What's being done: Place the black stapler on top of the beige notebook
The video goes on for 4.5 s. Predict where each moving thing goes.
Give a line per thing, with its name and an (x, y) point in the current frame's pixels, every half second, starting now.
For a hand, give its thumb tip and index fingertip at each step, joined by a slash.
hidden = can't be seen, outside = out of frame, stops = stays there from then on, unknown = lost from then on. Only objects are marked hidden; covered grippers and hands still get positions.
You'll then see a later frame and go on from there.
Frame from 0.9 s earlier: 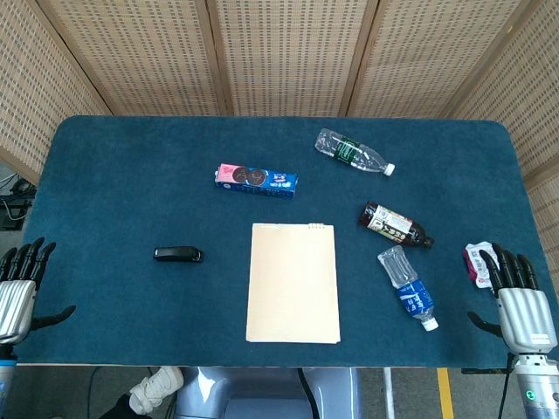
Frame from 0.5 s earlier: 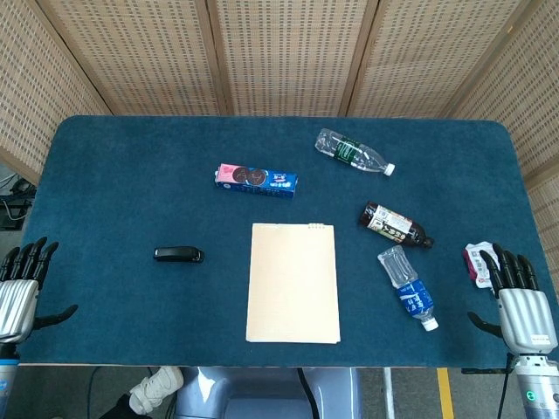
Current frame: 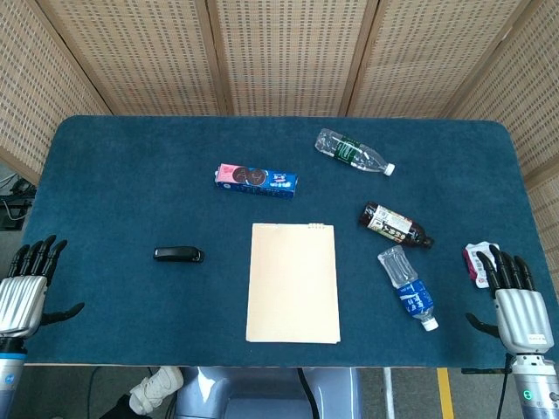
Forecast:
black stapler: (178, 254) (178, 254) (178, 254) (178, 254) (179, 253) (201, 247) (252, 258) (291, 277) (291, 281) (289, 281)
left robot hand: (83, 305)/(66, 241) (114, 285)/(107, 223) (165, 269)/(167, 227) (183, 272)/(185, 236) (187, 268)/(193, 240) (208, 263)/(218, 238) (256, 272)/(272, 249) (294, 289)/(315, 268) (299, 294)/(325, 263) (268, 281)/(291, 232)
right robot hand: (466, 314)/(478, 252) (461, 316)/(472, 253) (465, 314)/(478, 251) (472, 311)/(490, 248) (475, 310)/(495, 246) (478, 308)/(499, 245) (483, 307)/(507, 243) (488, 305)/(517, 241) stops

